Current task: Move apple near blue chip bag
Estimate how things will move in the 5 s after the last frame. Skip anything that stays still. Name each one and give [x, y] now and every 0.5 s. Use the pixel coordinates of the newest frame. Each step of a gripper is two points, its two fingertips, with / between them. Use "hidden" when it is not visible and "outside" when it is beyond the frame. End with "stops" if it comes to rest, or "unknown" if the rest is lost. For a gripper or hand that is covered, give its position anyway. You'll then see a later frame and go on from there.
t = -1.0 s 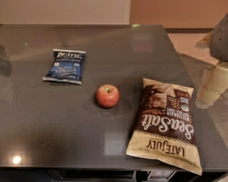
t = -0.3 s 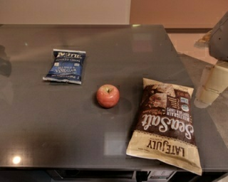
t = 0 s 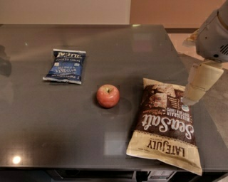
red apple: [108, 96] [108, 96] [108, 96] [108, 96] [108, 96] [108, 94] [107, 88] [105, 82] [100, 72] [96, 70] [91, 69]
robot gripper: [188, 102]/[185, 43] [163, 101]/[159, 47] [138, 104]/[135, 54] [122, 113]/[119, 64] [112, 117]/[109, 72] [106, 114]/[104, 77] [105, 103]/[103, 74] [103, 93]/[102, 71] [97, 81]/[97, 63] [92, 79]/[93, 62] [88, 77]/[88, 61]

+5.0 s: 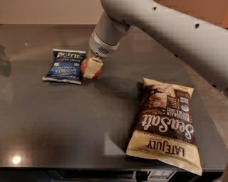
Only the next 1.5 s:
red apple: [91, 69] [90, 71] [90, 73] [89, 73]
robot gripper: [88, 77]/[88, 61] [87, 80]/[87, 64] [87, 82]/[87, 66] [87, 83]/[87, 66]

